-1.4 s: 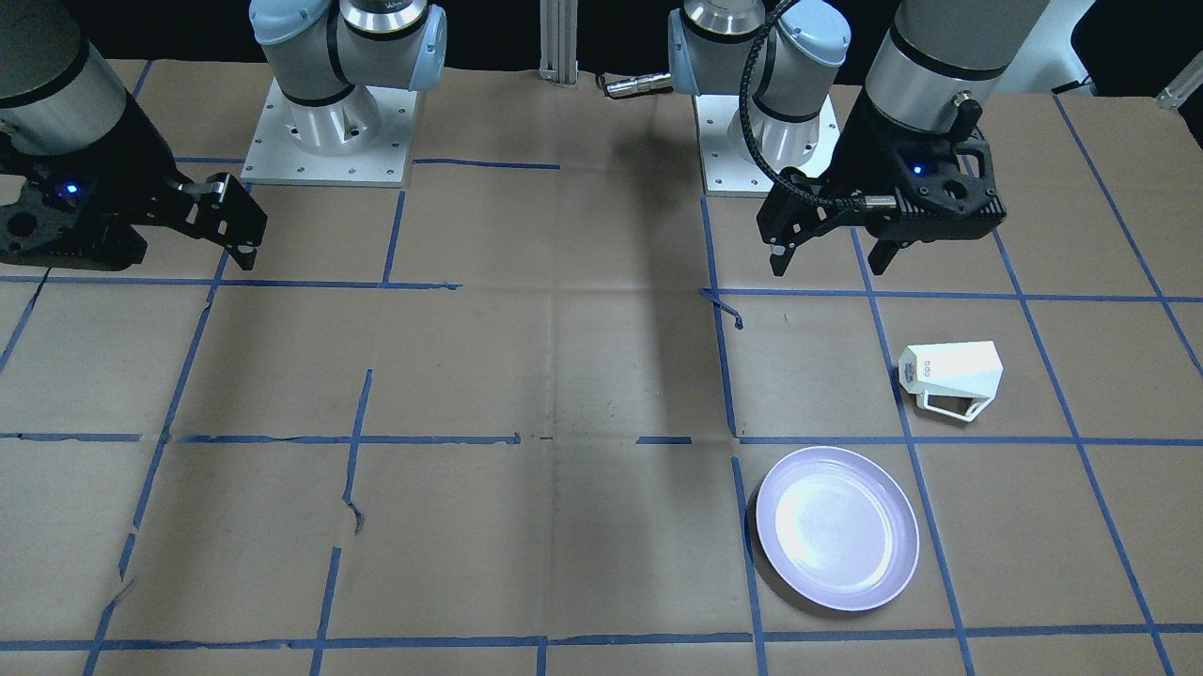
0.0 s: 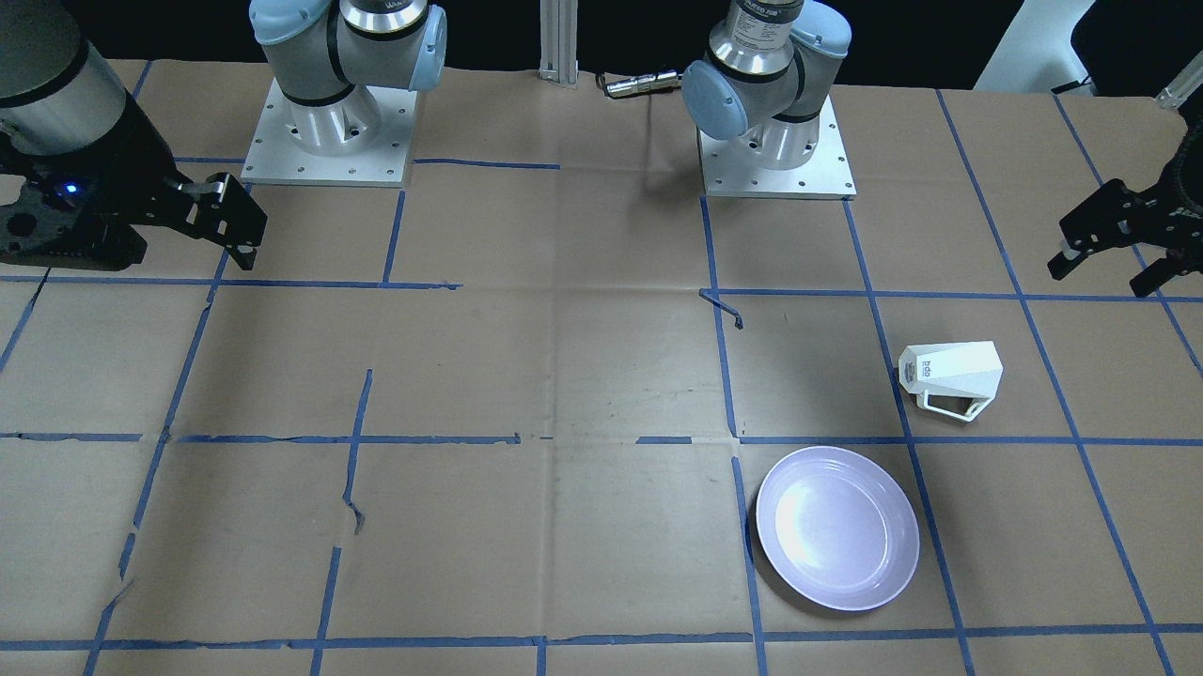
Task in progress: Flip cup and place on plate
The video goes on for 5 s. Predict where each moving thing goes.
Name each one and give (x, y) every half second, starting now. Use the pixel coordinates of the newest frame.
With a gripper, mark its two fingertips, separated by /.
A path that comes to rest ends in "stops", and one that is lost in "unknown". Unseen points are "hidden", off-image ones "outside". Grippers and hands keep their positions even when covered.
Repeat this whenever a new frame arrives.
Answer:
white faceted cup with handle: (951, 374) (951, 374) (951, 374) (951, 374) (956, 375) (967, 394) (978, 414) (955, 440) (900, 471) (845, 502) (834, 505)
robot's left gripper: (1134, 291)/(1058, 275) (1138, 333)/(1080, 308) (1068, 364)/(1036, 334) (989, 371)/(972, 343) (971, 367)/(966, 359) (1010, 363)/(1008, 361) (987, 384)/(984, 382) (897, 442)/(893, 440) (836, 477)/(832, 475) (817, 484)/(812, 482) (846, 487)/(794, 463)

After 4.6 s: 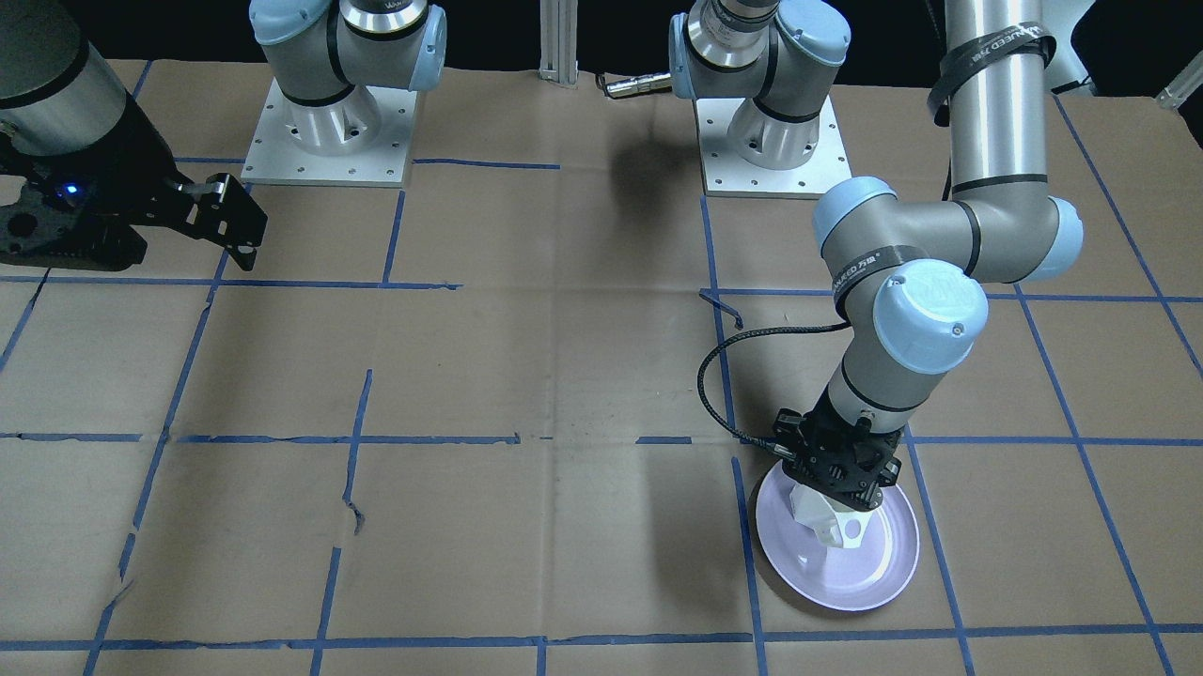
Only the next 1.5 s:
robot's left gripper: (819, 484)/(809, 479) (856, 483)/(792, 455) (880, 425)/(794, 404) (867, 319)/(777, 308)

